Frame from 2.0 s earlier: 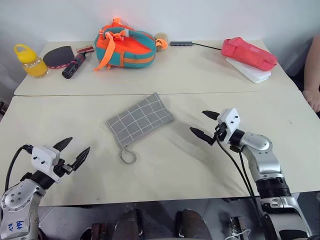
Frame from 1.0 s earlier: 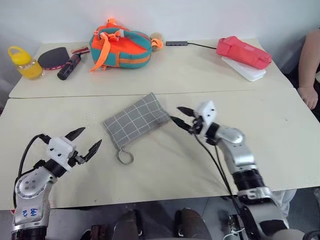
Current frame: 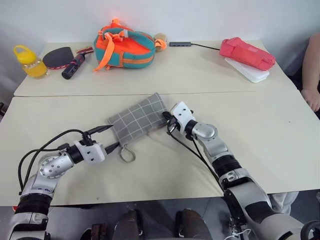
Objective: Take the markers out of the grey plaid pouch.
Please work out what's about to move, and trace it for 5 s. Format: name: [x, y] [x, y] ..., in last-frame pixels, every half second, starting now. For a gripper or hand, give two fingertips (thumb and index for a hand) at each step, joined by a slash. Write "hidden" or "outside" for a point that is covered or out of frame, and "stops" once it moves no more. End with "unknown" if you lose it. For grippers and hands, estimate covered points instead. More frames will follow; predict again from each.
grey plaid pouch: [140, 119] [142, 119] [144, 118] [147, 114] [147, 113] [147, 113] [149, 113] [151, 115] [151, 115] [151, 116] [155, 117]
left gripper: [113, 125]/[120, 143] [121, 126]/[123, 145] [128, 129]/[129, 142] [136, 134]/[135, 136] [137, 134]/[137, 137] [136, 133]/[135, 136] [132, 131]/[134, 139] [130, 128]/[134, 140] [135, 129]/[134, 137] [139, 130]/[136, 136] [142, 131]/[139, 136]
right gripper: [162, 113]/[165, 117] [163, 113]/[165, 118] [162, 115]/[164, 118] [162, 114]/[162, 118] [160, 110]/[156, 118] [163, 113]/[161, 127] [158, 113]/[160, 123] [154, 113]/[159, 121] [154, 115]/[159, 122] [158, 110]/[158, 126] [170, 129]/[162, 140]
human hand: [302, 97]/[314, 111] [302, 97]/[314, 111] [302, 97]/[313, 110] [301, 95]/[312, 109] [301, 95]/[312, 109] [297, 93]/[308, 107] [296, 92]/[307, 106] [295, 92]/[306, 106] [296, 92]/[307, 106] [297, 93]/[308, 107] [304, 97]/[315, 111]

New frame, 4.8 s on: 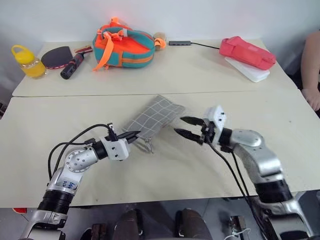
grey plaid pouch: [153, 117] [158, 116] [155, 121] [150, 125] [153, 124] [164, 123] [172, 124] [174, 125] [194, 121] [195, 133] [197, 130]
left gripper: [141, 131]/[138, 137] [144, 130]/[142, 135] [138, 133]/[135, 139] [129, 135]/[125, 141] [130, 134]/[127, 140] [138, 128]/[136, 133] [143, 126]/[142, 131] [145, 126]/[145, 131] [165, 122]/[166, 127] [169, 134]/[170, 137] [170, 135]/[171, 137]
right gripper: [180, 118]/[174, 129] [154, 145]/[146, 156] [169, 136]/[165, 143] [189, 124]/[189, 127] [191, 125]/[189, 136] [181, 121]/[180, 128] [177, 118]/[177, 125] [172, 121]/[171, 126] [182, 119]/[184, 123] [187, 129]/[189, 133] [185, 129]/[188, 137]

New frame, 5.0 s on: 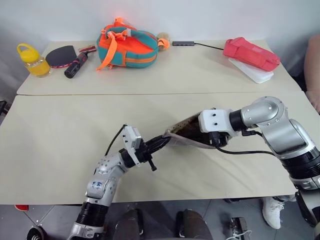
grey plaid pouch: [197, 130] [197, 130] [197, 132] [197, 133] [197, 133] [190, 128] [179, 124] [170, 124] [175, 126] [179, 127] [183, 128]
black marker with red cap: hidden hidden hidden hidden hidden [190, 119] [197, 118] [208, 116] hidden hidden hidden
left gripper: [170, 135]/[171, 137] [169, 134]/[170, 137] [169, 135]/[171, 137] [170, 135]/[171, 138] [170, 136]/[171, 139] [161, 130]/[163, 133] [151, 128]/[153, 130] [142, 130]/[144, 131] [147, 131]/[150, 134] [152, 133]/[154, 135] [158, 134]/[159, 136]
right gripper: [185, 129]/[188, 137] [185, 130]/[188, 137] [183, 131]/[187, 138] [181, 133]/[185, 139] [181, 133]/[184, 138] [192, 122]/[193, 128] [201, 115]/[202, 121] [206, 115]/[207, 118] [197, 120]/[199, 123] [187, 121]/[188, 125] [176, 122]/[178, 126]

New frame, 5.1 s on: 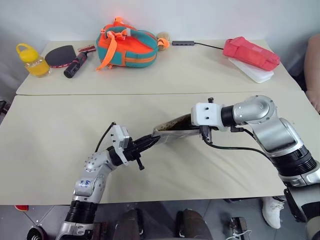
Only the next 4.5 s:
grey plaid pouch: [183, 128] [184, 132] [185, 136] [184, 135] [185, 138] [185, 132] [162, 118] [133, 102] [134, 108] [138, 112]
green highlighter: hidden hidden hidden hidden hidden [188, 128] [188, 111] [195, 110] [198, 123] [203, 134]
left gripper: [158, 134]/[160, 137] [160, 137]/[162, 139] [161, 139]/[164, 142] [160, 139]/[163, 141] [161, 140]/[163, 143] [160, 138]/[162, 141] [135, 123]/[137, 125] [107, 111]/[111, 115] [107, 122]/[117, 130] [95, 137]/[110, 147]
right gripper: [177, 125]/[179, 129] [174, 130]/[177, 135] [172, 134]/[175, 140] [169, 135]/[173, 141] [169, 138]/[171, 142] [181, 129]/[182, 137] [190, 106]/[188, 118] [200, 100]/[195, 113] [208, 101]/[199, 118] [220, 125]/[206, 142]

